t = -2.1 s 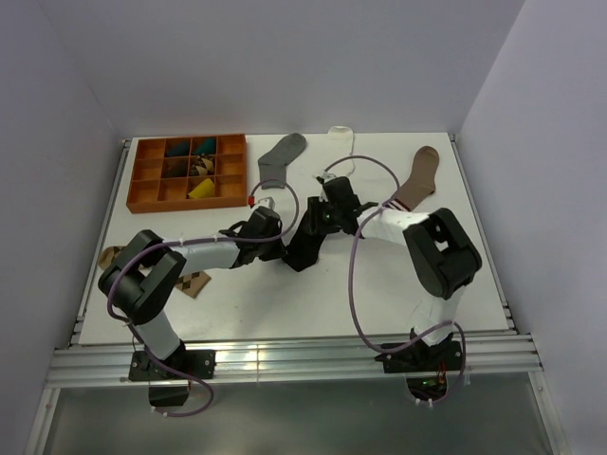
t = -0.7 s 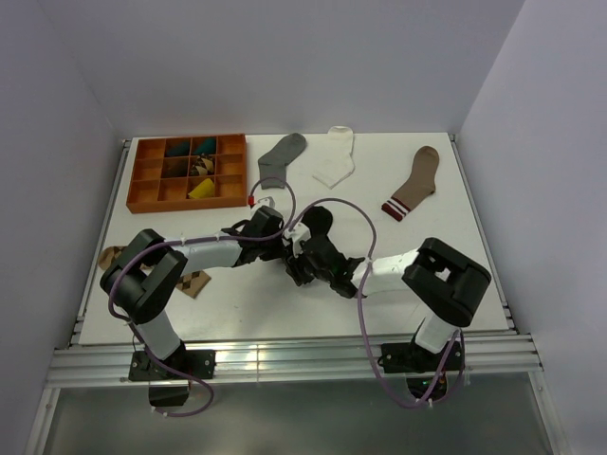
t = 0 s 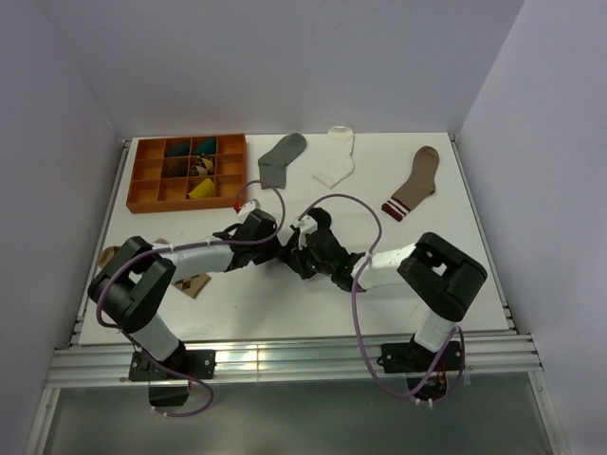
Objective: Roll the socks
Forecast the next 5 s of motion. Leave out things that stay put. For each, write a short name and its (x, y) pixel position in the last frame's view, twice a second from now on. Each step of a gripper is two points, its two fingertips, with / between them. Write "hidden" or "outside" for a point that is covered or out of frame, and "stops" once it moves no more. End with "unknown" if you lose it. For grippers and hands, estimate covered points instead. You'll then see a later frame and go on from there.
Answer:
robot's left gripper: (271, 254)/(282, 249) (270, 253)/(284, 244) (279, 252)/(291, 245) (287, 249)/(291, 246) (290, 248)/(290, 248) (290, 248)/(290, 248) (290, 249)/(290, 249) (290, 249)/(290, 249) (286, 250)/(296, 246) (275, 256)/(292, 248) (282, 252)/(293, 246)
robot's right gripper: (293, 263)/(293, 263) (298, 261)/(298, 261) (299, 261)/(299, 261) (299, 261)/(299, 261) (301, 250)/(310, 249) (296, 261)/(306, 253) (297, 263)/(307, 254) (300, 259)/(300, 259) (300, 261)/(300, 261) (305, 259)/(305, 259) (305, 259)/(305, 259)

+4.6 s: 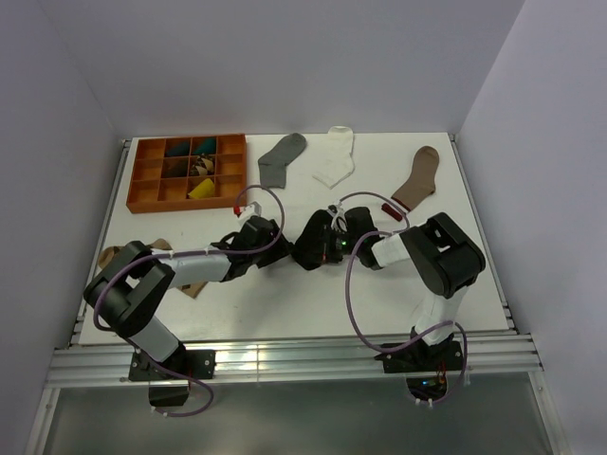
black sock: (312, 241) (311, 240) (311, 239) (312, 238) (313, 237) (313, 237) (312, 236) (311, 236) (310, 236) (306, 236) (298, 239)
robot's left gripper: (276, 255)/(292, 247) (283, 252)/(293, 246) (292, 249)/(292, 249) (293, 248)/(293, 248) (290, 249)/(291, 248) (290, 248)/(290, 247) (288, 246)/(288, 246) (287, 246)/(288, 246) (288, 246)/(288, 246) (283, 243)/(284, 243) (263, 245)/(281, 238)
robot's right gripper: (305, 259)/(305, 259) (305, 259)/(305, 259) (305, 256)/(311, 256) (299, 257)/(309, 249) (300, 263)/(310, 255) (300, 264)/(311, 254) (289, 265)/(299, 255) (288, 262)/(298, 253) (289, 262)/(299, 253) (290, 255)/(293, 252) (281, 260)/(281, 260)

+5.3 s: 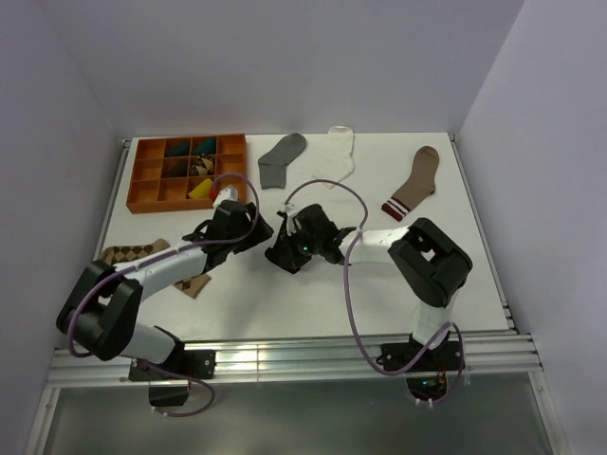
robot's left gripper: (252, 239)/(271, 230) (253, 256)/(270, 246) (259, 255)/(274, 245) (267, 252)/(280, 242) (271, 249)/(283, 240) (277, 246)/(281, 242) (279, 244)/(281, 243) (276, 244)/(279, 243) stops
robot's right gripper: (281, 263)/(281, 263) (283, 260)/(283, 260) (285, 256)/(285, 256) (287, 253)/(287, 253) (290, 252)/(290, 252) (291, 251)/(291, 251) (295, 243)/(302, 242) (288, 256)/(296, 248) (284, 257)/(293, 248) (280, 261)/(289, 251) (282, 254)/(282, 254)

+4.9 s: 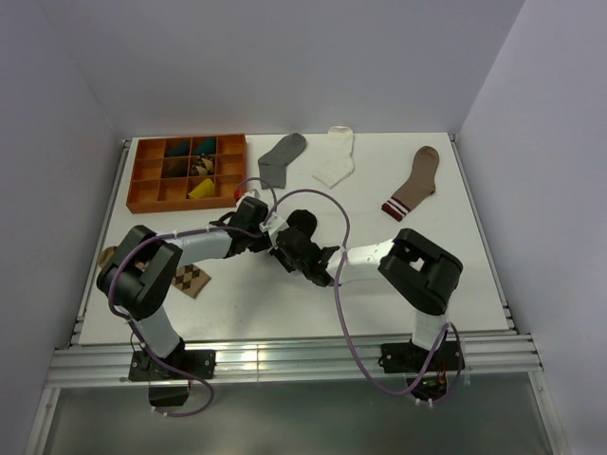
robot's left gripper: (274, 244)/(276, 243) (255, 248)/(272, 240) (241, 251)/(260, 239) (246, 250)/(263, 238) (260, 250)/(274, 239) (269, 247)/(281, 238) (273, 244)/(277, 241) stops
robot's right gripper: (282, 254)/(282, 254) (280, 254)/(280, 254) (282, 253)/(282, 253) (285, 253)/(285, 253) (286, 253)/(286, 253) (286, 253)/(286, 253) (286, 253)/(286, 253) (290, 248)/(296, 247) (285, 258)/(294, 248) (283, 260)/(293, 248) (286, 261)/(291, 254)

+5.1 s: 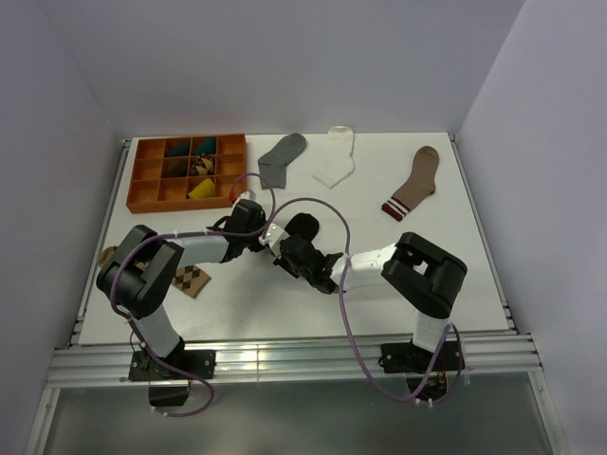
black sock: (295, 236) (291, 237) (286, 237) (284, 238) (282, 239) (282, 239) (284, 239) (286, 239) (287, 238) (287, 238) (280, 240)
robot's left gripper: (276, 242)/(278, 240) (266, 243)/(279, 237) (253, 249)/(267, 240) (254, 248)/(268, 238) (258, 246)/(268, 236) (264, 241)/(265, 241) (266, 240)/(267, 240) (268, 240)/(269, 240) (269, 241)/(270, 240) (269, 240)/(270, 240) (255, 247)/(270, 238)
robot's right gripper: (288, 257)/(289, 257) (286, 255)/(286, 255) (281, 253)/(281, 253) (279, 256)/(279, 256) (280, 258)/(280, 258) (278, 257)/(281, 257) (286, 247)/(296, 241) (271, 257)/(280, 244) (276, 261)/(285, 249) (280, 255)/(281, 254) (277, 255)/(277, 255)

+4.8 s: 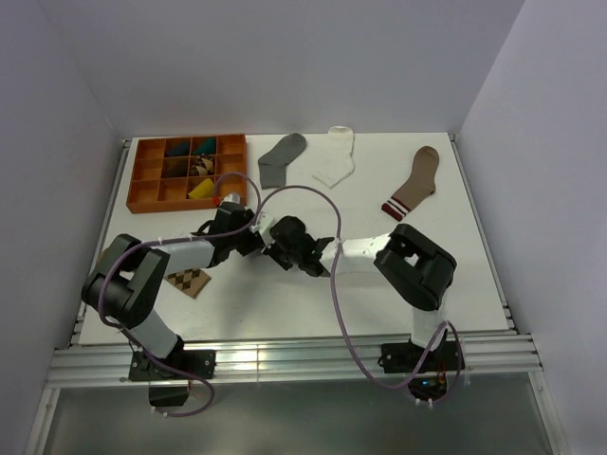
robot's left gripper: (261, 244)/(272, 237) (244, 252)/(259, 240) (248, 250)/(261, 239) (254, 248)/(264, 239) (254, 251)/(266, 239) (259, 254)/(268, 243) (266, 247)/(267, 246) (268, 244)/(270, 243) stops
robot's right gripper: (277, 255)/(277, 255) (272, 255)/(272, 255) (276, 260)/(276, 260) (277, 260)/(277, 260) (277, 259)/(277, 259) (277, 259)/(277, 259) (278, 255)/(282, 255) (283, 256)/(295, 247) (275, 255)/(287, 241) (277, 263)/(288, 249) (282, 252)/(283, 250)

